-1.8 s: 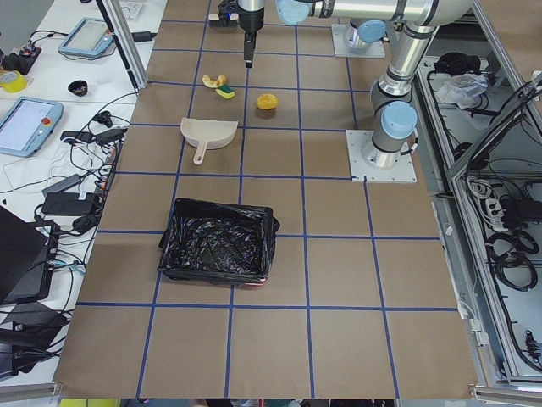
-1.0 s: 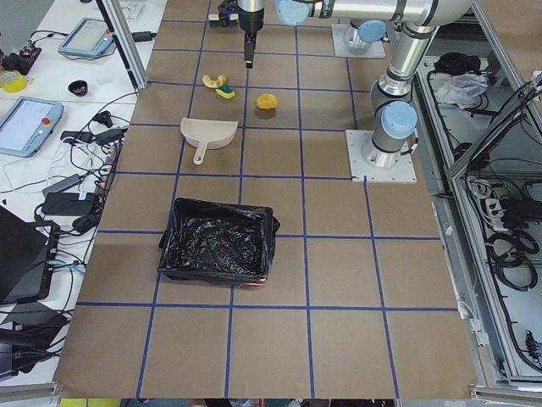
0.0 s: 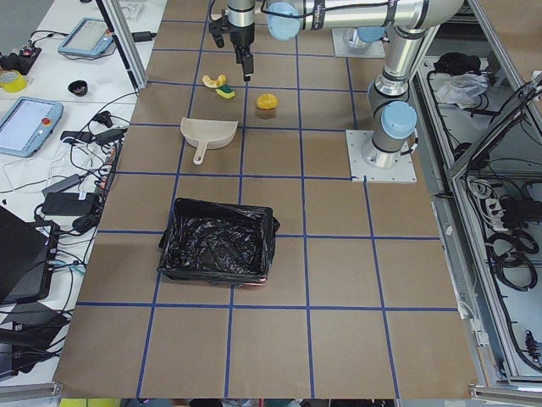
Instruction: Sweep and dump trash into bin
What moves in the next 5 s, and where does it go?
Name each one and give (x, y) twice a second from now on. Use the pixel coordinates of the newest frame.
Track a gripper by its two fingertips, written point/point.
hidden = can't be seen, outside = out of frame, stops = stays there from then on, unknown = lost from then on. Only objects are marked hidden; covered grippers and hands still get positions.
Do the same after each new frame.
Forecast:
left gripper: (241, 75)/(247, 81) (225, 87)/(241, 97) (211, 101)/(231, 108) (199, 114)/(221, 119) (186, 128)/(210, 130) (186, 136)/(209, 137) (189, 142)/(211, 143) (192, 148)/(212, 149) (192, 148)/(208, 149) (192, 147)/(202, 148) (192, 142)/(201, 143)

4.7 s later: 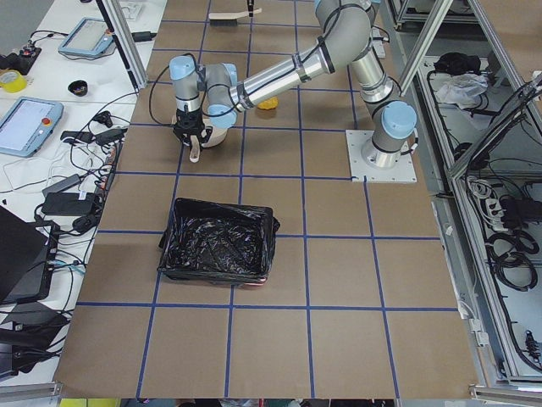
beige dustpan: (202, 133) (205, 126) (208, 120) (209, 114) (209, 110) (209, 105) (211, 103) (214, 101) (217, 99) (215, 100) (210, 103)
beige hand brush with black bristles: (230, 17) (228, 20) (225, 24) (224, 30) (225, 41) (227, 51) (228, 62) (229, 75) (230, 87) (230, 74) (233, 64)
left gripper: (191, 147)/(200, 148) (193, 139)/(202, 140) (195, 130)/(204, 132) (196, 124)/(205, 126) (197, 120)/(206, 122) (199, 116)/(207, 117) (201, 114)/(210, 115) (205, 112)/(213, 112) (208, 109)/(216, 110) (203, 112)/(211, 114) (196, 116)/(204, 118)
right gripper: (251, 12)/(251, 17) (249, 15)/(249, 20) (247, 17)/(247, 22) (246, 24)/(246, 29) (247, 35)/(247, 40) (248, 45)/(248, 50) (248, 58)/(248, 63) (248, 70)/(248, 76) (248, 83)/(248, 89) (250, 68)/(250, 73) (254, 56)/(254, 62)

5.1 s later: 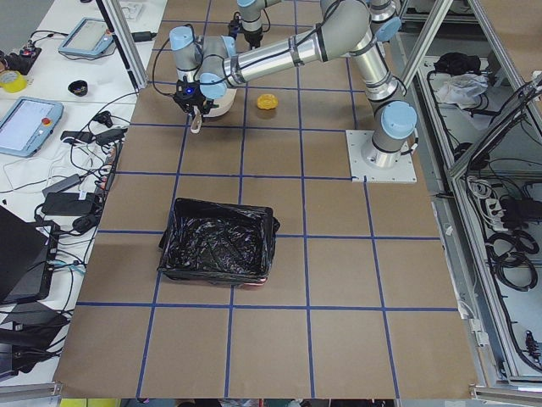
beige dustpan: (208, 103) (222, 112) (236, 121) (247, 128) (254, 132) (256, 125) (259, 119) (258, 114) (254, 109) (249, 105) (242, 103)
beige hand brush with black bristles: (234, 61) (250, 61) (266, 60) (278, 63) (284, 70) (285, 81) (285, 91) (283, 99) (283, 95) (286, 80) (281, 66)
pale curved croissant piece: hidden hidden hidden hidden (246, 130) (249, 122) (251, 114) (249, 110) (246, 105) (240, 101) (233, 99)
orange-yellow potato-like lump: (267, 102) (267, 102) (267, 102) (267, 102) hidden hidden hidden hidden (245, 100) (239, 93) (232, 91)
left gripper: (194, 117)/(202, 119) (209, 126)/(218, 128) (224, 136)/(233, 138) (236, 142)/(245, 143) (246, 144)/(255, 144) (251, 134)/(260, 134) (257, 125)/(265, 125) (255, 120)/(264, 120) (250, 118)/(259, 118) (243, 118)/(252, 119) (235, 119)/(244, 120)
right gripper: (255, 53)/(255, 58) (270, 53)/(270, 58) (285, 53)/(285, 58) (296, 55)/(296, 60) (302, 62)/(302, 67) (304, 74)/(304, 80) (305, 87)/(305, 93) (302, 95)/(302, 101) (301, 90)/(301, 96) (305, 74)/(305, 80) (301, 60)/(301, 65)

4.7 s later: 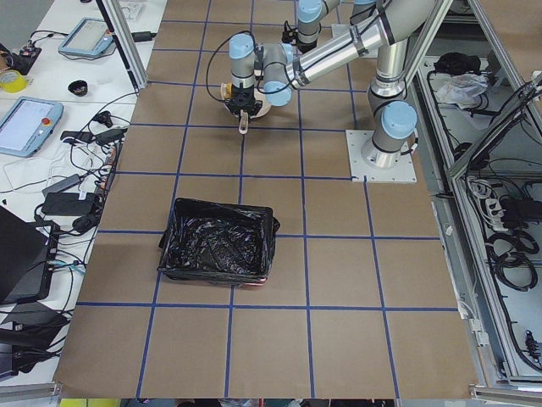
beige dustpan: (246, 103) (238, 103) (233, 116) (231, 138) (229, 160) (230, 192) (233, 226) (234, 259) (225, 264) (217, 269) (215, 268)
beige hand brush with black bristles: (287, 74) (276, 60) (261, 45) (244, 28) (227, 11) (226, 10) (227, 13) (229, 16) stops
yellow and green sponge: hidden hidden hidden hidden (234, 169) (235, 197) (237, 232) (238, 265) (229, 267) (222, 268) (220, 258)
pale curved croissant piece: (238, 98) (229, 99) (225, 113) (222, 137) (220, 160) (220, 191) (221, 223) (221, 254) (212, 257) (204, 257) (201, 246)
orange-yellow potato-like lump: (236, 91) (228, 91) (222, 103) (218, 124) (213, 145) (213, 175) (214, 206) (215, 237) (206, 243) (199, 247) (205, 233)
left gripper: (240, 118)/(249, 119) (231, 120)/(240, 121) (223, 137)/(233, 138) (216, 162)/(226, 164) (208, 188)/(219, 191) (206, 222)/(218, 225) (206, 258)/(218, 261) (205, 292)/(218, 295) (196, 289)/(209, 293) (188, 287)/(201, 291) (183, 281)/(198, 285)
right gripper: (307, 67)/(307, 72) (296, 54)/(296, 59) (281, 39)/(281, 44) (264, 23)/(265, 28) (248, 6)/(248, 11) (246, 5)/(246, 11) (247, 8)/(247, 14) (248, 10)/(248, 16) stops

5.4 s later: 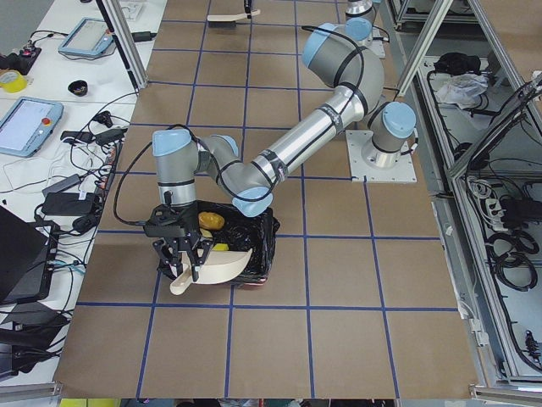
beige dustpan: (213, 267) (213, 247) (212, 227) (212, 196) (211, 157) (208, 147) (204, 140) (199, 135) (203, 134) (210, 134) (211, 134)
left gripper: (179, 276)/(195, 280) (176, 255)/(191, 260) (173, 234)/(188, 240) (173, 204)/(187, 211) (176, 170)/(189, 175) (178, 162)/(189, 166) (180, 155)/(190, 158) (182, 150)/(191, 152) (188, 148)/(198, 149) (196, 147)/(206, 148) (195, 146)/(209, 147)

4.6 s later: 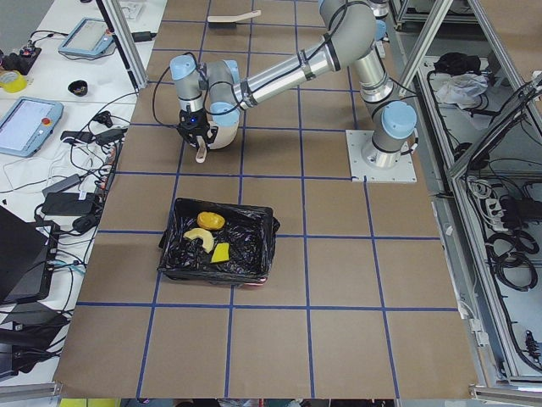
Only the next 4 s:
left gripper: (197, 147)/(207, 148) (194, 146)/(209, 147) (191, 145)/(210, 146) (188, 144)/(212, 145) (174, 135)/(199, 141) (165, 119)/(189, 131) (176, 87)/(194, 105) (202, 66)/(209, 81) (229, 62)/(230, 71)

